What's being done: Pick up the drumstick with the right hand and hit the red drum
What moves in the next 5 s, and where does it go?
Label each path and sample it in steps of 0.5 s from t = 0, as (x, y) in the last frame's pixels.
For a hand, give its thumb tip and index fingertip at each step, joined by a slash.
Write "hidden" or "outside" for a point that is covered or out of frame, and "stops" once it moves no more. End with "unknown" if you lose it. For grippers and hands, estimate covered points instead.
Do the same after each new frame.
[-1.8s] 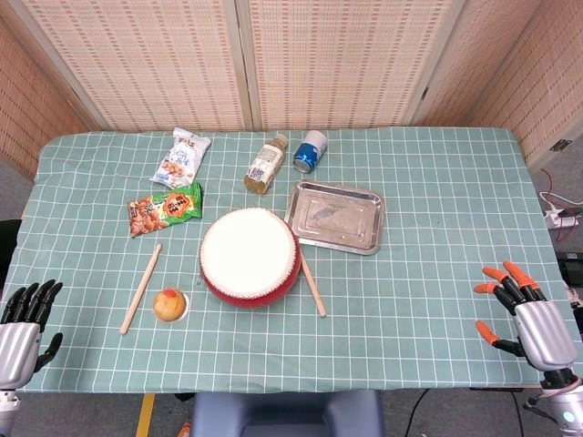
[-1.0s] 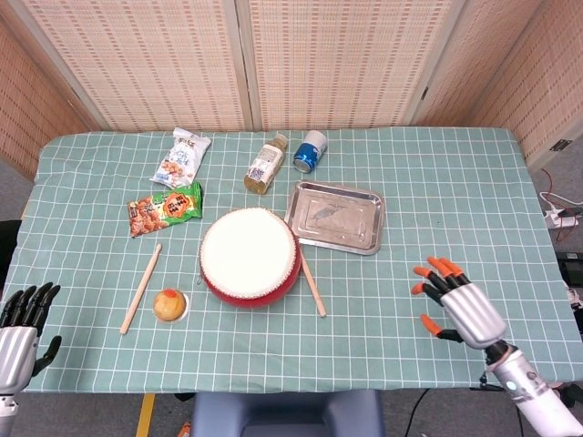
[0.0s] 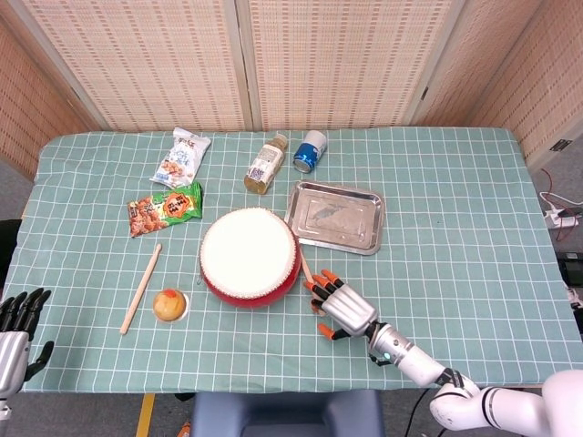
wooden drumstick: (310, 279) (314, 278) (325, 267) (328, 267) (328, 268) (330, 268) (349, 277) (363, 289) (369, 298) (370, 301) (372, 305)
left robot hand: (51, 342)/(49, 291) (48, 343)/(46, 292) (48, 343)/(45, 292) (49, 345)/(47, 294) (48, 346)/(46, 296) (48, 347)/(46, 297) (48, 348)/(45, 297) (47, 348)/(45, 297) (46, 349)/(44, 298) (46, 351)/(43, 299) (43, 352)/(40, 301)
right robot hand: (319, 325)/(314, 310) (325, 320)/(321, 306) (363, 291)/(362, 277) (350, 290)/(355, 273) (341, 289)/(349, 273) (342, 285)/(349, 280) (369, 295)/(376, 289) (390, 292)/(392, 285) (390, 298)/(383, 280) (367, 316)/(359, 297) (357, 315)/(354, 304)

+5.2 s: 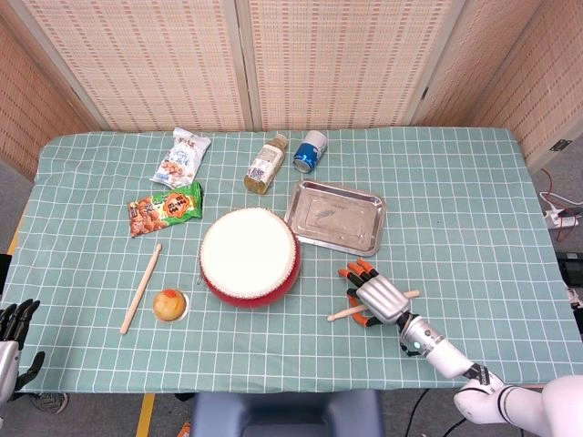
wooden drumstick: (373, 306) (368, 296) (373, 278) (373, 263) (373, 259) (381, 263) (386, 263) (395, 272) (399, 286) (387, 275) (375, 271)
left robot hand: (42, 352)/(38, 301) (41, 352)/(38, 301) (44, 351)/(42, 300) (44, 351)/(43, 300) (44, 351)/(43, 300) (45, 353)/(45, 301) (45, 354)/(45, 303) (48, 355)/(48, 304) stops
right robot hand: (353, 314)/(353, 307) (350, 301)/(351, 292) (373, 269)/(374, 257) (379, 255)/(362, 249) (378, 256)/(361, 258) (383, 259)/(368, 267) (380, 269)/(366, 277) (377, 283)/(370, 287) (368, 290)/(367, 294) (360, 288)/(363, 293) (355, 288)/(368, 292)

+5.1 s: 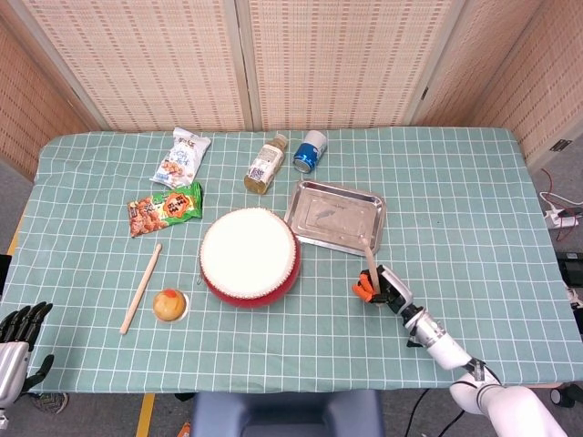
wooden drumstick: (373, 271) (381, 270) (380, 269) (359, 256) (333, 231) (306, 227) (300, 217) (306, 218) (306, 218) (305, 217) (308, 224)
right robot hand: (354, 288)/(369, 292) (360, 278)/(381, 288) (361, 274)/(382, 286) (349, 262)/(372, 267) (329, 238)/(342, 241) (302, 232)/(314, 234) (296, 225)/(309, 226) (303, 225)/(314, 228) (303, 224)/(315, 228) (301, 223)/(314, 227) (302, 229)/(315, 232)

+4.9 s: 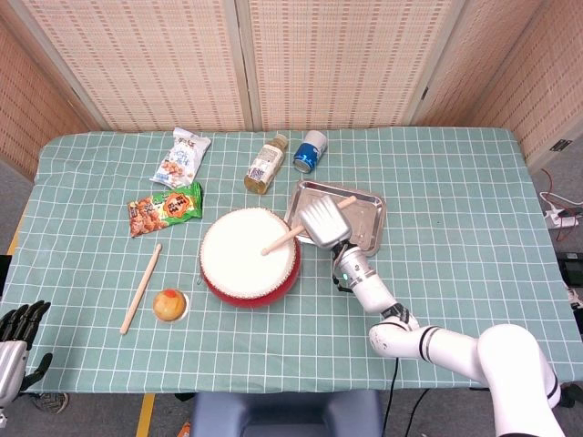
wooden drumstick: (309, 226) (302, 216) (305, 220) (307, 221) (321, 207) (358, 205) (350, 210) (340, 213) stops
left robot hand: (49, 354)/(48, 303) (48, 354)/(47, 303) (47, 354)/(46, 303) (48, 354)/(47, 303) (47, 355)/(46, 304) (48, 355)/(47, 304) (46, 356)/(45, 305) (46, 356)/(44, 305) (47, 351)/(45, 300) (50, 342)/(49, 291) (53, 333)/(52, 282)
right robot hand: (303, 231)/(315, 234) (299, 222)/(312, 225) (303, 228)/(314, 229) (305, 228)/(316, 230) (315, 212)/(329, 217) (353, 210)/(363, 215) (346, 214)/(352, 206) (337, 216)/(338, 187) (357, 229)/(357, 194) (407, 270)/(410, 226) (456, 311)/(462, 258)

